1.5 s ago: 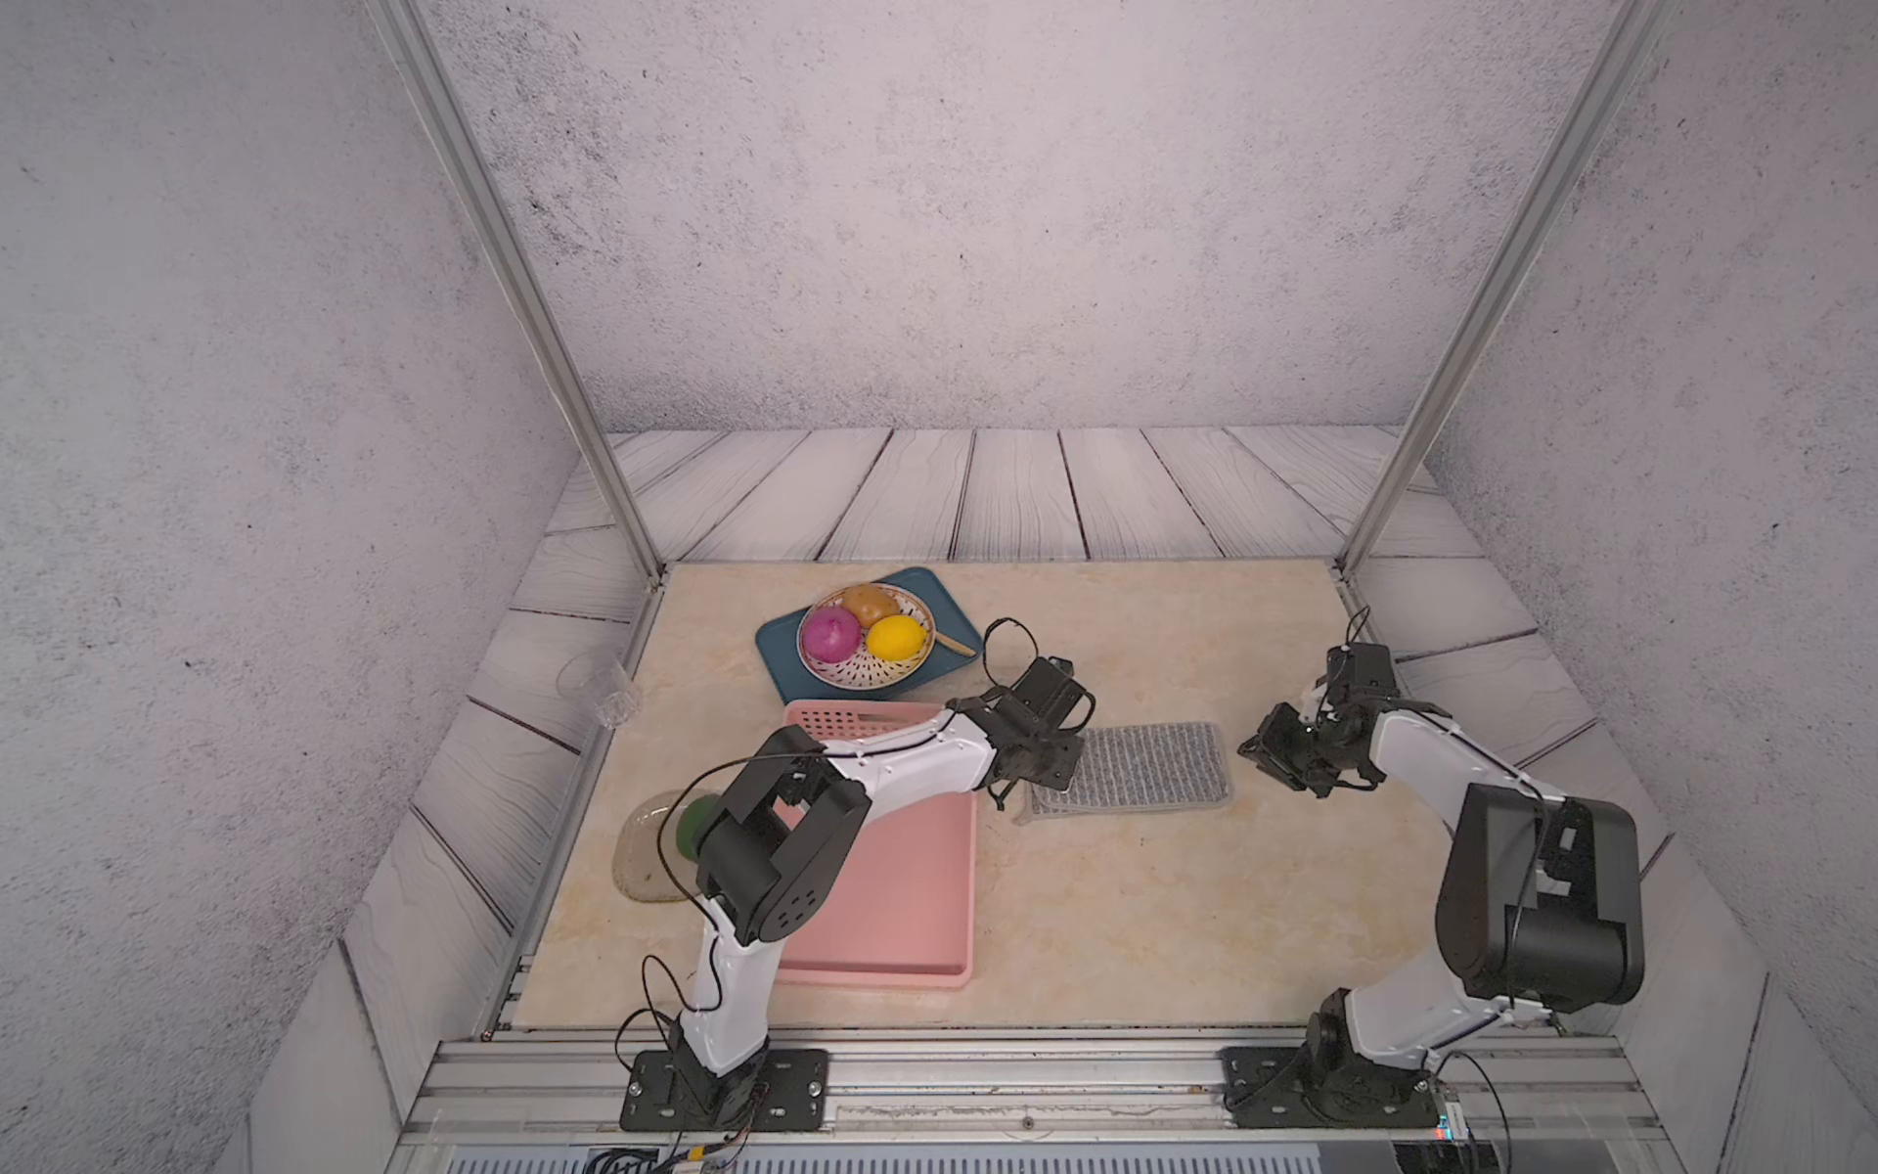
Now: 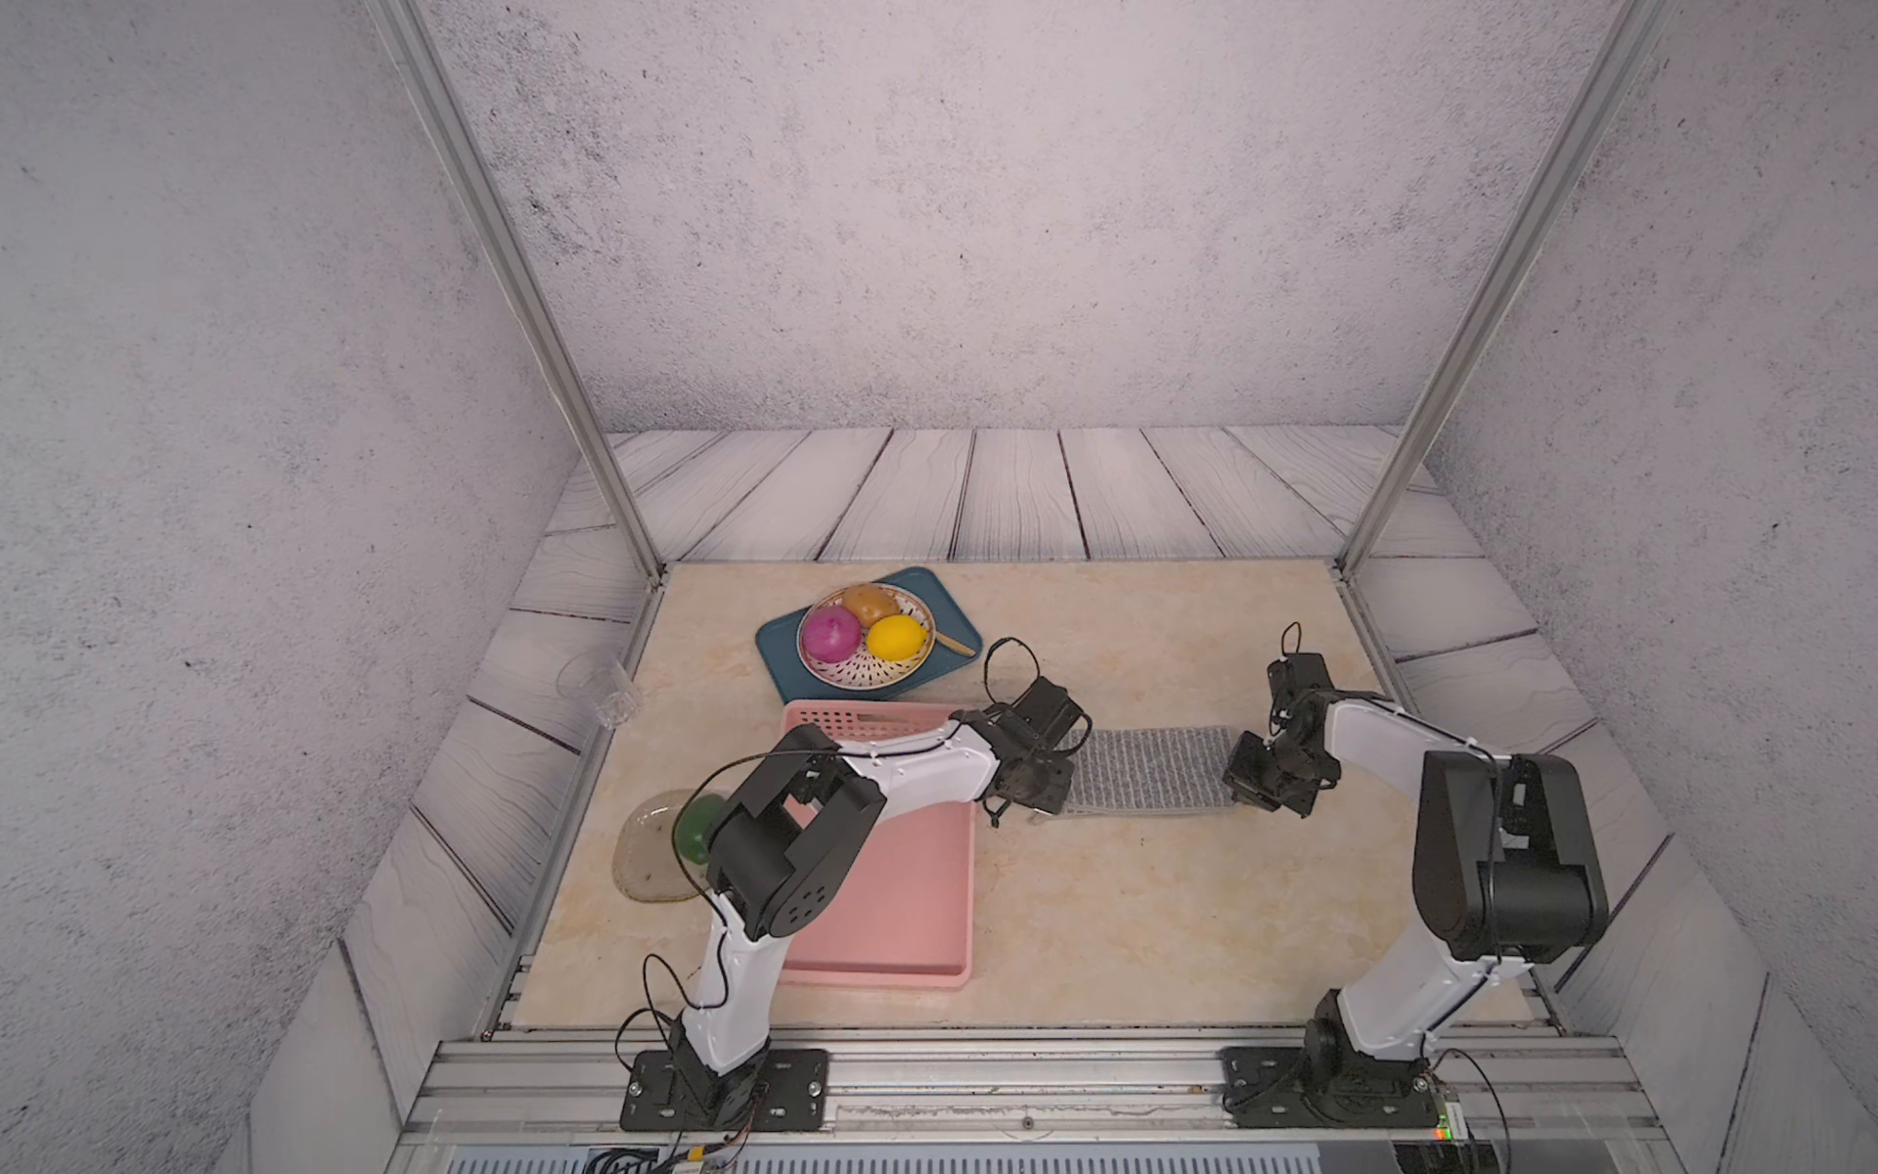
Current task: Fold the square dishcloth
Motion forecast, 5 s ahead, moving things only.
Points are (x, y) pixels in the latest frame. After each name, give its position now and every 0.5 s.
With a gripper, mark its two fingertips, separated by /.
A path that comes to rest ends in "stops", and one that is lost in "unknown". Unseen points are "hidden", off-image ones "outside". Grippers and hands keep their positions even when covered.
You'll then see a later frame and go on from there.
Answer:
robot's left gripper: (1033, 782)/(1060, 791) (1054, 788)/(1083, 797) (1069, 802)/(1085, 805) (1071, 804)/(1085, 806) (1074, 802)/(1085, 803) (1074, 802)/(1085, 803) (1075, 803)/(1084, 804) (1075, 803)/(1083, 804) (1074, 805)/(1081, 805) (1065, 787)/(1081, 788) (1100, 761)/(1117, 768)
robot's right gripper: (1241, 798)/(1242, 798) (1275, 788)/(1276, 789) (1233, 763)/(1234, 763) (1162, 762)/(1163, 762) (1122, 766)/(1123, 766) (1120, 780)/(1121, 780) (1116, 791)/(1117, 791) (1097, 788)/(1102, 789) (1084, 782)/(1091, 784) (1138, 769)/(1140, 770) (1179, 793)/(1184, 795)

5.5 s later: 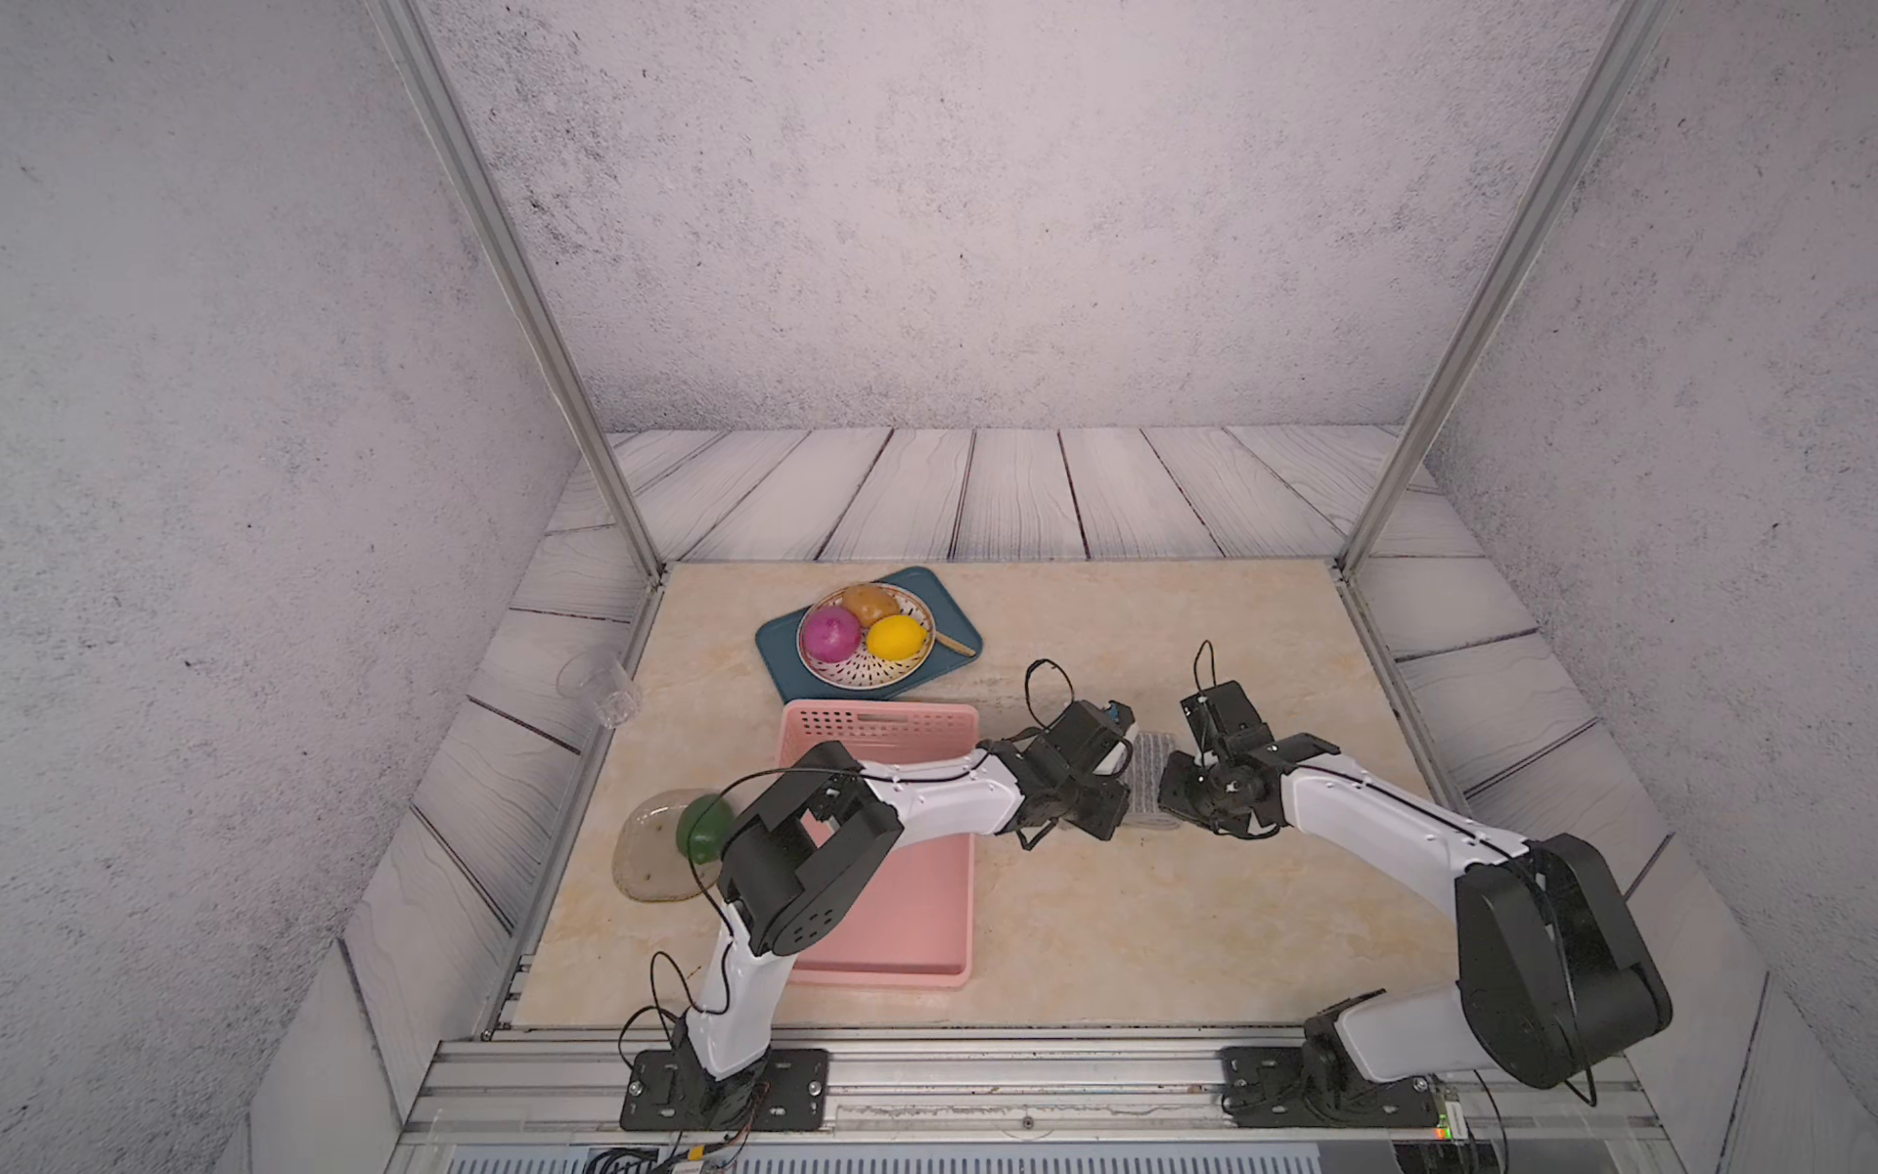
robot's left gripper: (1109, 800)/(1126, 808) (1092, 804)/(1109, 811) (1089, 802)/(1106, 809) (1109, 739)/(1128, 746) (1087, 738)/(1105, 743) (1074, 747)/(1091, 751) (1070, 751)/(1086, 755) (1083, 717)/(1100, 720) (1081, 747)/(1097, 750) (1071, 743)/(1099, 748) (1058, 683)/(1109, 693)
robot's right gripper: (1172, 800)/(1179, 804) (1170, 811)/(1178, 814) (1171, 806)/(1180, 810) (1183, 740)/(1195, 746) (1163, 728)/(1172, 733) (1161, 739)/(1169, 744) (1159, 732)/(1168, 737) (1166, 715)/(1177, 720) (1165, 729)/(1174, 734) (1156, 726)/(1166, 731) (1176, 691)/(1203, 702)

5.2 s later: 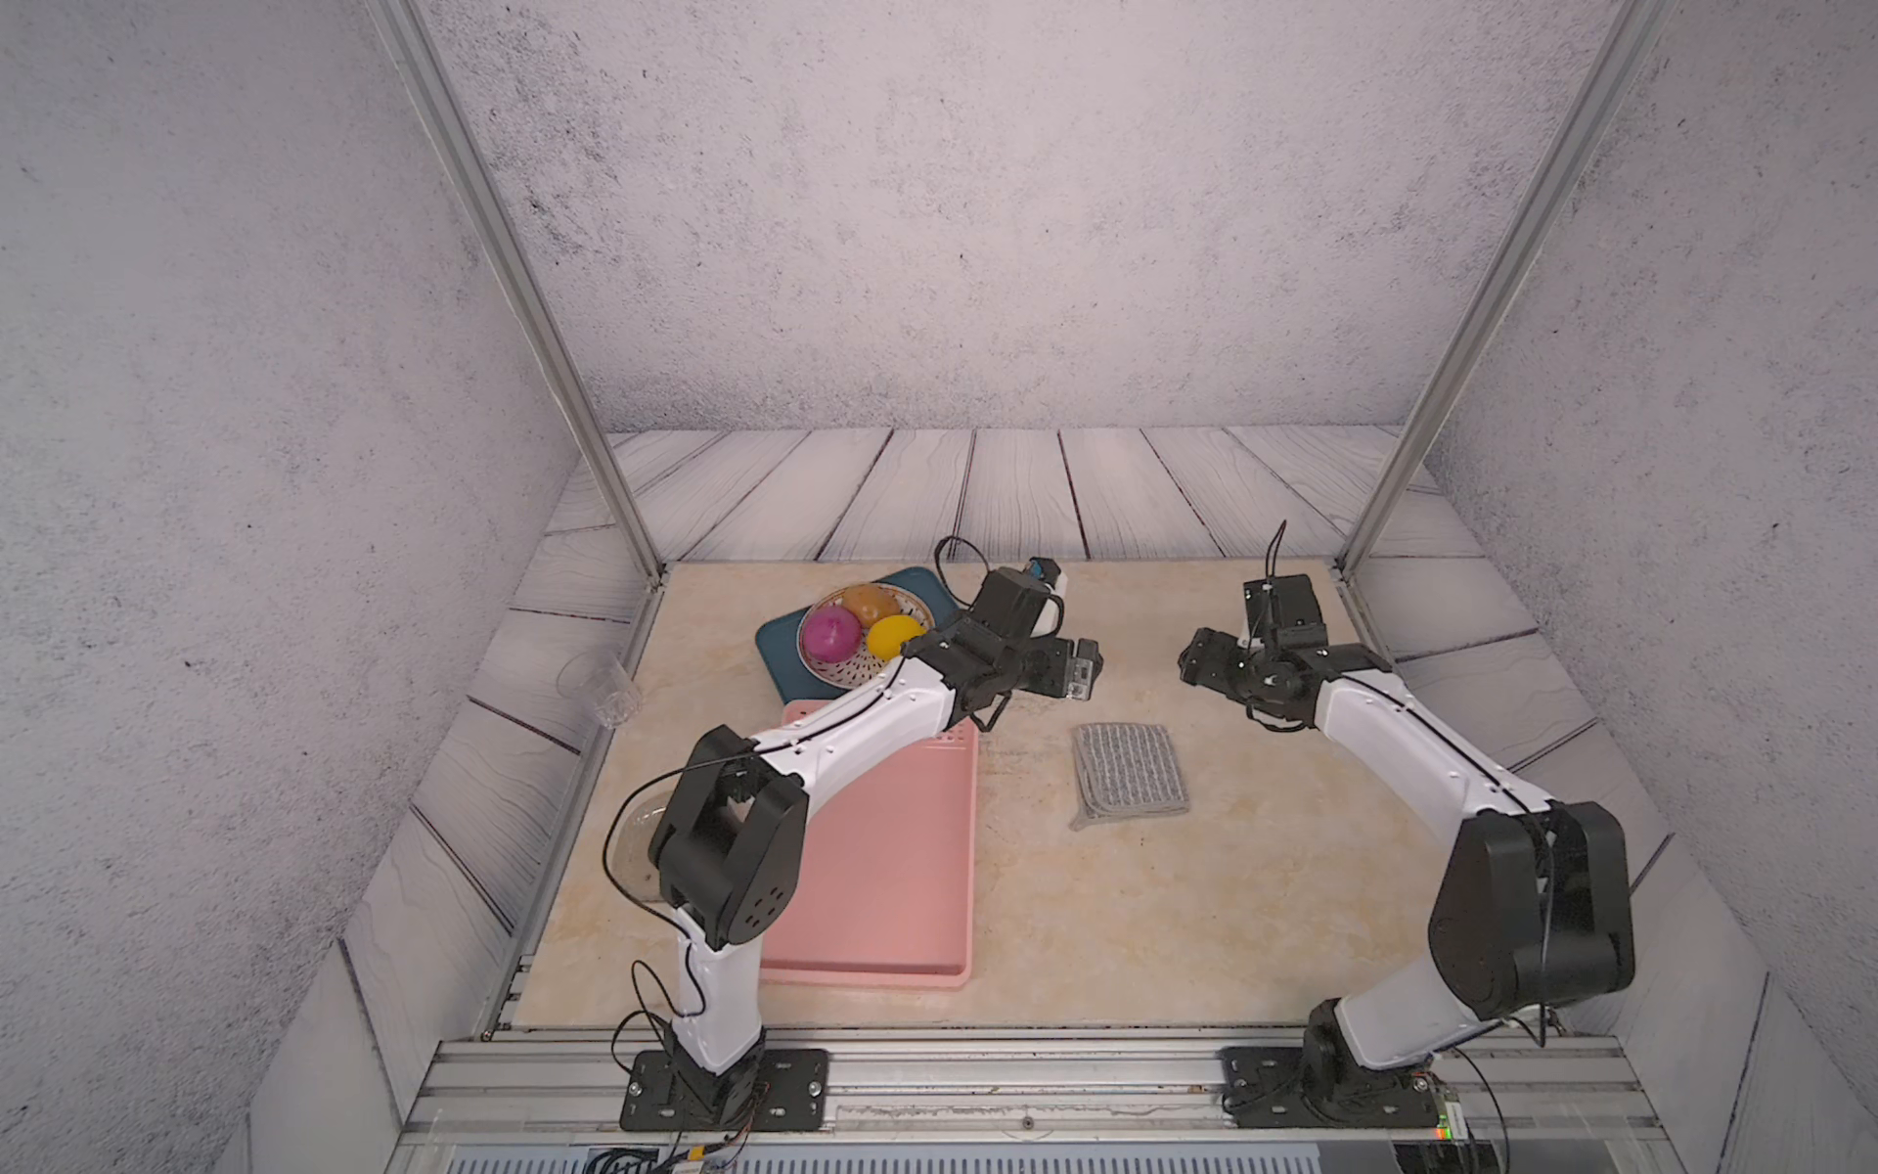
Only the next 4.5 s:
robot's left gripper: (1035, 651)/(1098, 663) (900, 649)/(972, 651) (783, 672)/(861, 664) (691, 715)/(768, 691) (686, 726)/(761, 705) (712, 716)/(784, 705) (726, 724)/(796, 721) (725, 713)/(795, 710) stops
robot's right gripper: (1188, 660)/(1245, 682) (1247, 667)/(1325, 697) (1277, 702)/(1359, 731) (1271, 731)/(1350, 753) (1274, 727)/(1353, 751) (1249, 726)/(1323, 741) (1248, 722)/(1322, 736) stops

